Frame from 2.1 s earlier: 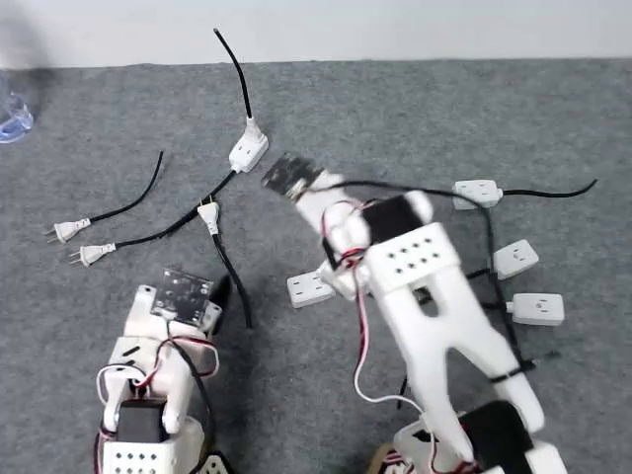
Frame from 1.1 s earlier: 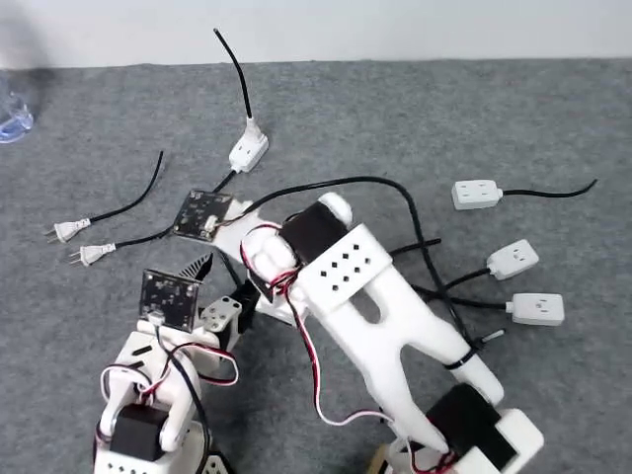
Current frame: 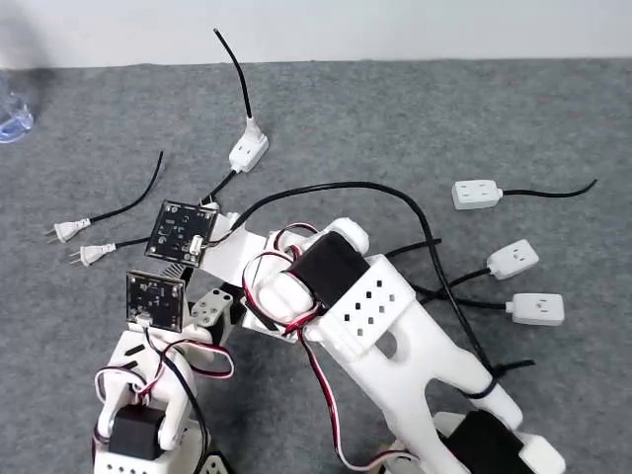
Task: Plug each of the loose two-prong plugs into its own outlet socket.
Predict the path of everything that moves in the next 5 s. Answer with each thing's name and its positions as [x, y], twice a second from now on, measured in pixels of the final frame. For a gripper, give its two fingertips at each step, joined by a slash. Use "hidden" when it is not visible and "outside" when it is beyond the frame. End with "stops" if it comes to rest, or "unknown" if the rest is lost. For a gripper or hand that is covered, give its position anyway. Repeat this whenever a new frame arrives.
left gripper: [196, 251]/[249, 271] [207, 251]/[258, 272] [210, 258]/[256, 277] [157, 278]/[193, 283] [153, 281]/[191, 286] [148, 282]/[193, 288] stops
right gripper: [304, 334]/[310, 317] [312, 318]/[320, 302] [331, 295]/[343, 281] [319, 278]/[332, 267] [305, 281]/[320, 271] [295, 284]/[311, 276] [297, 282]/[313, 274] [297, 282]/[313, 274] [298, 283]/[314, 275] [298, 284]/[314, 276] [294, 282]/[326, 265]

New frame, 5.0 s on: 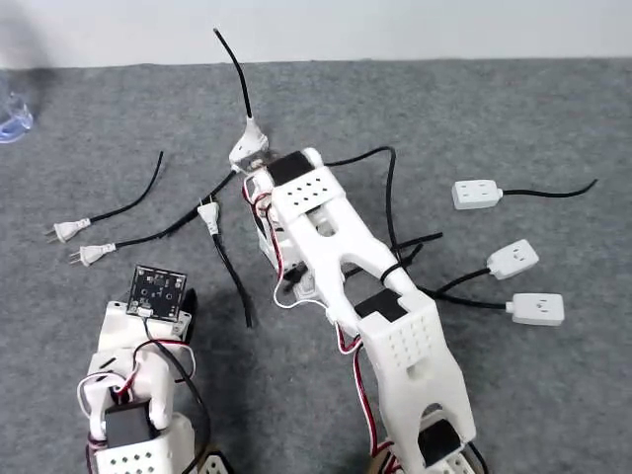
white two-prong plug: [306, 280] [303, 280] [303, 280] [303, 280] [303, 281] [300, 287] [298, 290] hidden hidden [323, 151] [323, 151]
white outlet socket: [316, 284] [315, 285] [315, 285] [315, 285] [315, 285] [316, 290] [328, 270] [354, 210] [380, 150] [342, 140] [342, 140]
left gripper: [148, 282]/[193, 288] [148, 282]/[193, 288] [148, 282]/[193, 288] [159, 282]/[202, 292] [166, 282]/[208, 297] stops
right gripper: [294, 282]/[326, 265] [291, 247]/[325, 229] [352, 276]/[387, 254] [363, 298]/[385, 265] [365, 303]/[366, 263] [343, 303]/[337, 269] [337, 283]/[334, 255] [356, 224]/[363, 199] [375, 166]/[392, 142] [373, 180]/[404, 144] [432, 207]/[460, 173]

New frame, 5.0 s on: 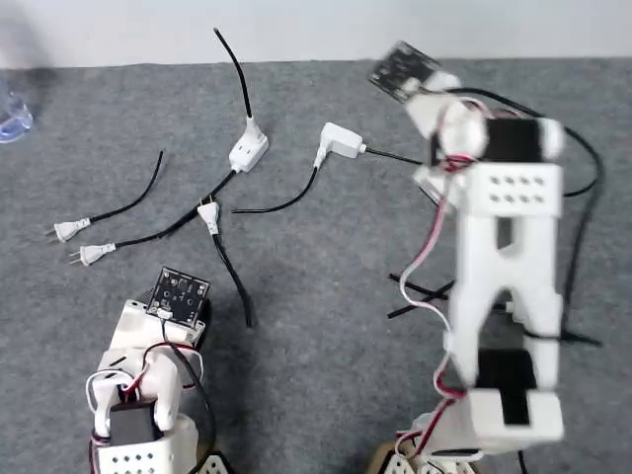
white outlet socket: [537, 309] [537, 309] [537, 309] [560, 315] [554, 312] [527, 296] [516, 289] [516, 288] [515, 291] [511, 304] [509, 289]
right gripper: [432, 207]/[460, 173] [490, 268]/[528, 260] [508, 300]/[549, 307] [517, 306]/[557, 317] [533, 312]/[570, 321] [528, 309]/[563, 316] [530, 304]/[565, 307] [515, 306]/[545, 289] [507, 308]/[531, 282] [507, 316]/[527, 291] [506, 304]/[522, 277]

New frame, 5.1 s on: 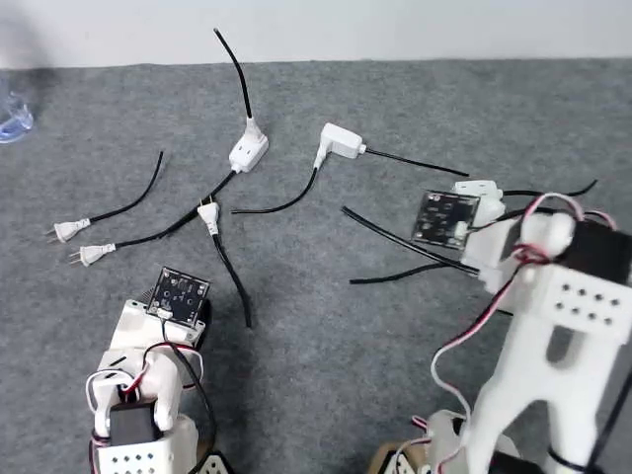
white outlet socket: [509, 284] [402, 322] [376, 319] [366, 326] [366, 324] [366, 323] [360, 340] [356, 352] [352, 369] [348, 385] [347, 388]
right gripper: [506, 300]/[520, 273] [408, 339]/[408, 305] [379, 335]/[380, 303] [365, 342]/[367, 310] [369, 339]/[371, 307] [371, 338]/[375, 301] [379, 330]/[384, 296] [382, 326]/[387, 292] [375, 340]/[380, 306] [371, 350]/[376, 317] [400, 340]/[415, 314]

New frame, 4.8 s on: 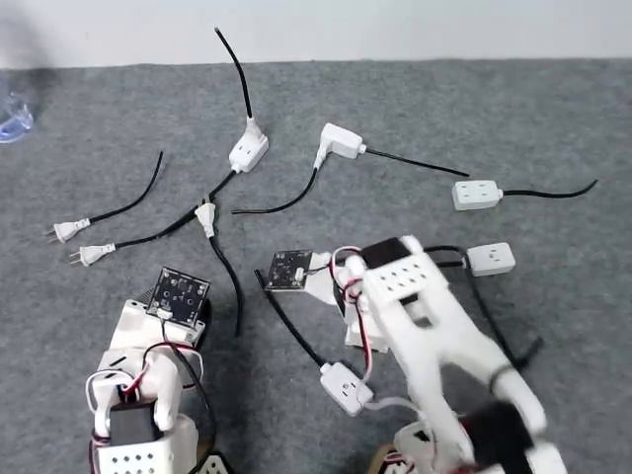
left gripper: [166, 281]/[208, 298] [188, 301]/[226, 317] [139, 235]/[197, 245] [267, 291]/[291, 326] [318, 357]/[309, 400] [316, 361]/[303, 397] [314, 359]/[300, 394] [312, 358]/[299, 391] [307, 351]/[296, 383] [293, 331]/[288, 362] [279, 311]/[280, 342]
right gripper: [376, 345]/[381, 311] [434, 333]/[465, 319] [433, 329]/[465, 320] [450, 322]/[484, 319] [454, 322]/[488, 319] [453, 324]/[487, 321] [453, 323]/[486, 320] [454, 322]/[488, 319] stops

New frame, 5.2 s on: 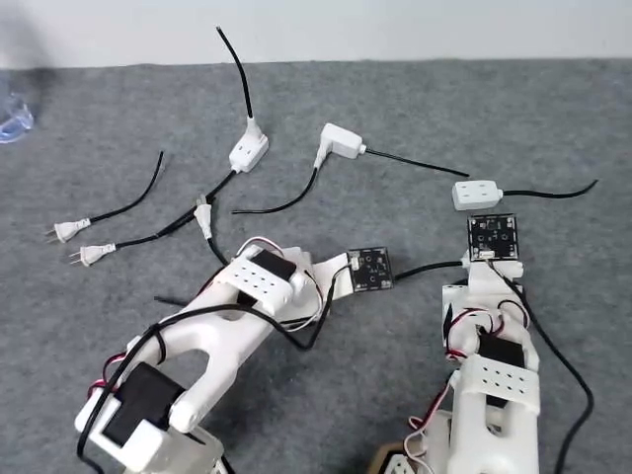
white outlet socket: hidden hidden hidden [294, 326] [293, 329] [284, 328] [306, 343] hidden hidden hidden hidden
left gripper: [274, 303]/[276, 334] [271, 306]/[274, 337] [269, 308]/[271, 340] [277, 309]/[274, 341] [277, 311]/[271, 341] [274, 312]/[269, 343] [296, 323]/[291, 354] [289, 326]/[286, 356] [282, 334]/[281, 365] [284, 338]/[282, 369] [292, 339]/[288, 370]

